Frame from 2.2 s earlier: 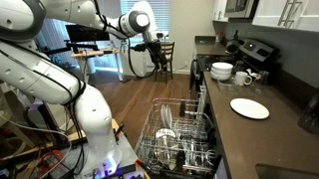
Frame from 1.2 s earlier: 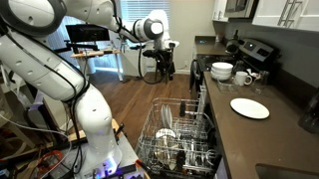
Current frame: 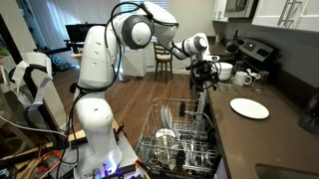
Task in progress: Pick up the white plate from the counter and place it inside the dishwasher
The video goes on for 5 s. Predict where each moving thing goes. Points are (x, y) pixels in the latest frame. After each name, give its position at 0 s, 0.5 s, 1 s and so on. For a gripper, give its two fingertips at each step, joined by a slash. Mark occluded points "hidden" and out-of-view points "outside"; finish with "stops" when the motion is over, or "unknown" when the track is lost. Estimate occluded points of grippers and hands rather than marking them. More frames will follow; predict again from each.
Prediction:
gripper: (215, 90)/(203, 92) (215, 91)/(203, 92) (224, 88)/(213, 91) (237, 93)/(225, 97) (238, 96)/(227, 99) (241, 95)/(229, 99) (243, 96)/(231, 100) (243, 98)/(230, 102) (243, 100)/(231, 105) (246, 98)/(233, 105) (244, 101)/(237, 106)

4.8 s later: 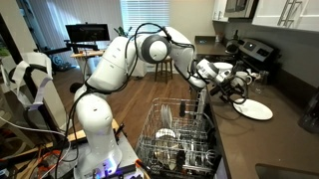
white plate: (253, 109) (256, 110) (259, 109) (261, 99) (262, 82) (258, 79) (250, 80) (239, 82) (228, 83) (217, 85) (202, 83)
gripper: (245, 99)/(235, 105) (242, 104)/(239, 106) (243, 102)/(242, 103) (245, 93)/(245, 94) (244, 76)/(243, 76) (247, 70)/(246, 71) (227, 72)/(226, 72) (225, 74)/(225, 75) (217, 78)/(216, 78) (206, 78)/(206, 78) (193, 75)/(192, 76)

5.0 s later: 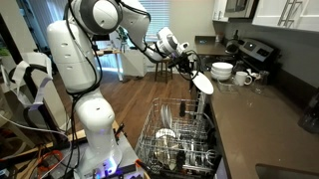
white plate: (202, 83) (201, 81) (201, 81) (199, 84) (196, 86) (189, 88) (182, 91) (176, 95) (172, 103) (171, 107) (173, 110)
gripper: (193, 75)/(192, 76) (192, 74)/(191, 74) (192, 74)/(191, 74) (190, 77)/(190, 77) (187, 78)/(186, 79) (184, 82)/(183, 82) (175, 84)/(174, 84) (173, 87)/(172, 87) (170, 95)/(170, 95) (170, 97)/(170, 97) (172, 99)/(172, 99)

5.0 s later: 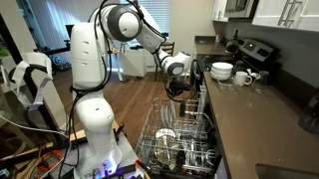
white plate: (173, 110) (174, 113) (174, 113) (174, 116) stops
gripper: (172, 99)/(172, 99) (174, 101)/(173, 100) (173, 101)/(173, 101) (173, 104)/(172, 104) (174, 107)/(173, 107) (174, 110)/(173, 110) (174, 109)/(174, 109) (175, 109)/(174, 109) (177, 109)/(171, 107) (179, 106)/(169, 103) (181, 95)/(171, 95)

